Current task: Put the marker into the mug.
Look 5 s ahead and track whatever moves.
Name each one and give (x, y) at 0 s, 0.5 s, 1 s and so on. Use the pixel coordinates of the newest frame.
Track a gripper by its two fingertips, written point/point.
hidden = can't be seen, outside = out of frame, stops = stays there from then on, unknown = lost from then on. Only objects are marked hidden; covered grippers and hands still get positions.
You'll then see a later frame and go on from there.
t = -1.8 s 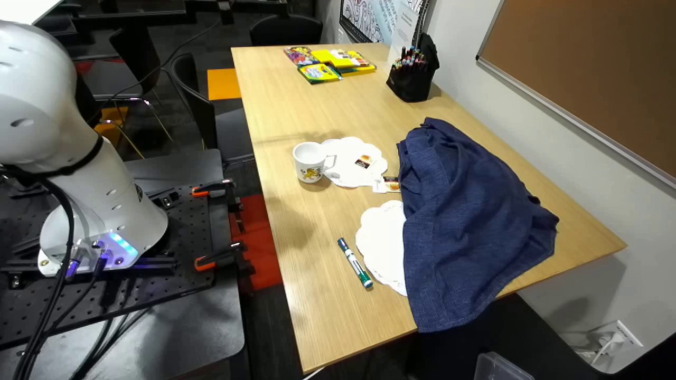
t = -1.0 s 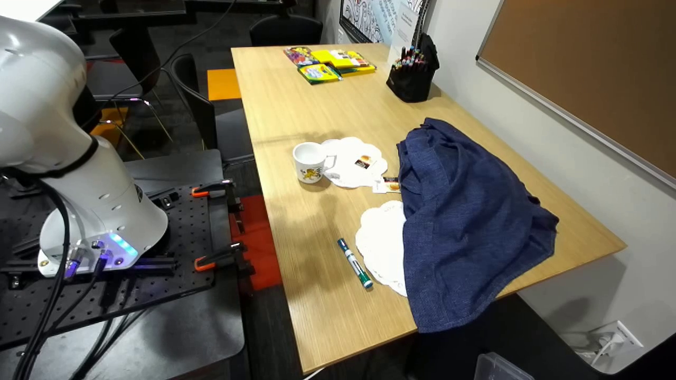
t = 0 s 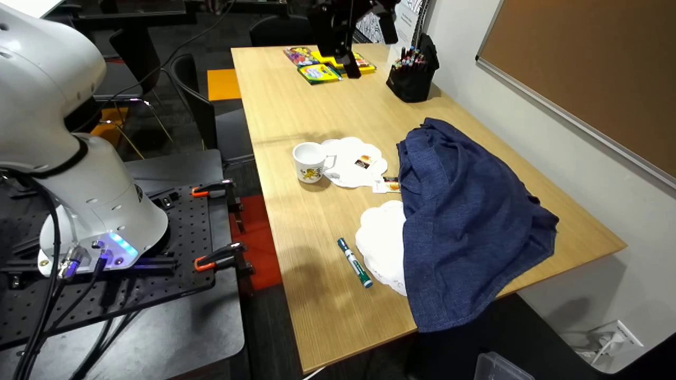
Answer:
gripper: (360, 74)/(392, 42) (366, 130)/(405, 100) (363, 178)/(404, 153) (340, 226)/(383, 209) (334, 253)/(374, 236) (337, 242)/(372, 223) (339, 245)/(375, 225) (334, 248)/(369, 231) (335, 257)/(369, 242) (339, 267)/(373, 253) (347, 271)/(366, 264)

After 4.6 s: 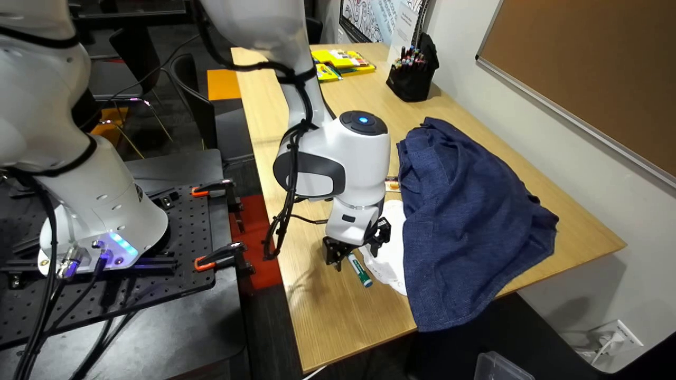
green and white marker: (355, 263) (355, 260) (355, 258) (359, 233) (349, 197) (341, 172) (339, 162) (338, 152) (336, 148) (342, 142) (347, 131)
gripper: (340, 268)/(373, 254) (349, 271)/(364, 265) (354, 267)/(361, 264) (361, 240)/(367, 236) (355, 205)/(359, 200) (346, 170)/(347, 165) (345, 158)/(342, 153) (350, 154)/(346, 149) (348, 152)/(344, 147) (354, 144)/(348, 138) (357, 133)/(350, 128)

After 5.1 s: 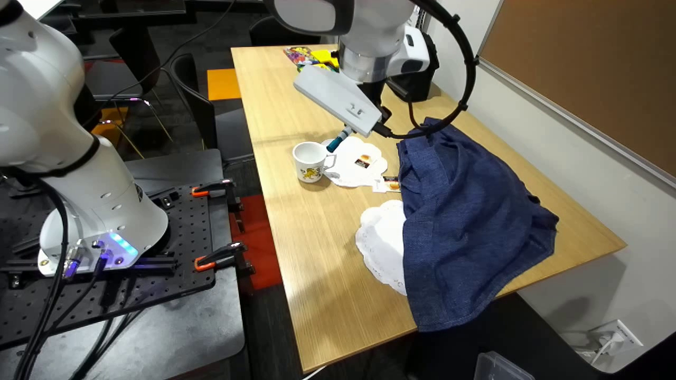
green and white marker: (348, 130) (340, 113) hidden hidden (330, 91) hidden hidden hidden hidden hidden hidden
gripper: (357, 130)/(350, 126) (349, 110)/(341, 106) (340, 107)/(333, 103) (341, 102)/(333, 99) (334, 94)/(326, 92) (323, 93)/(315, 91) (324, 93)/(316, 91) (322, 95)/(314, 94) (321, 95)/(313, 95) (318, 83)/(310, 83) (313, 91)/(306, 91)

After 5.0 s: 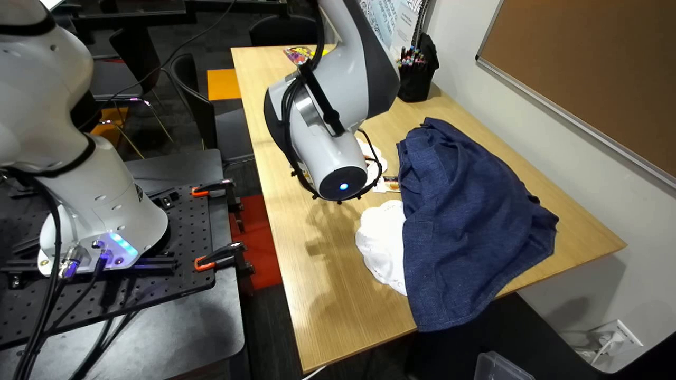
green and white marker: hidden (306, 112) (309, 114) (312, 120) (313, 129) (316, 133) (313, 147) hidden hidden hidden hidden
gripper: (313, 91)/(306, 91) (309, 104)/(301, 104) (312, 109)/(305, 108) (316, 113)/(309, 113) (317, 124)/(310, 123) (321, 127)/(314, 126) (327, 132)/(311, 129) (334, 133)/(303, 128) (332, 118)/(299, 115) (320, 95)/(285, 94) (308, 74)/(270, 75)

